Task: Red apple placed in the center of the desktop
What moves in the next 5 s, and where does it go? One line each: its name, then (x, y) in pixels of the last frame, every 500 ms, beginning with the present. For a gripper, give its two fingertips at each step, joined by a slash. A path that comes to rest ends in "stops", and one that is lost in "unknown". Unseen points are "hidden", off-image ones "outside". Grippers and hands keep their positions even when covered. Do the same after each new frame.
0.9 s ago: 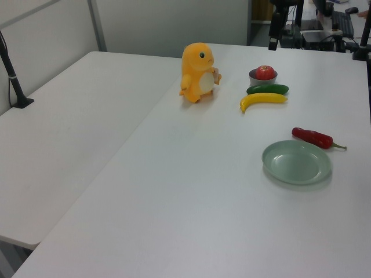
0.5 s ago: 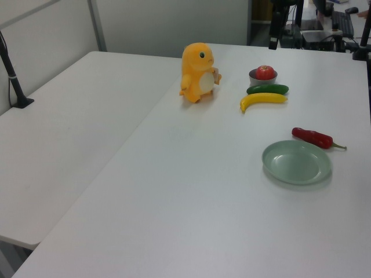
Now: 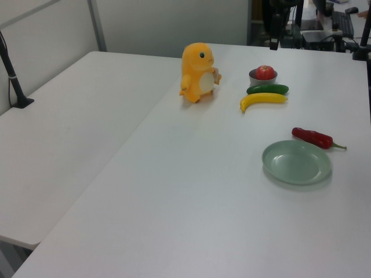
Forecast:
red apple: (265, 74) (265, 74) (265, 74) (265, 74) (265, 74) (265, 74) (265, 67) (266, 58) (270, 42) (271, 55) (262, 88)
gripper: (280, 40)/(274, 50) (272, 31)/(268, 43) (270, 37)/(265, 50) (268, 56)/(264, 69) (265, 64)/(260, 78) (266, 66)/(262, 79) (265, 68)/(263, 78) (266, 46)/(264, 56) (268, 30)/(268, 39) (270, 42)/(272, 51) (262, 81)/(263, 91)

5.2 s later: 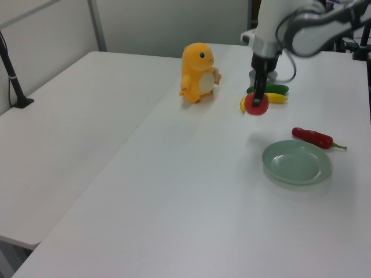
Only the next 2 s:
red apple: (256, 104) (246, 122) (247, 125) stops
gripper: (256, 96)/(255, 107) (247, 114)/(244, 126) (247, 114)/(244, 128) (248, 90)/(242, 107) (276, 45)/(266, 56)

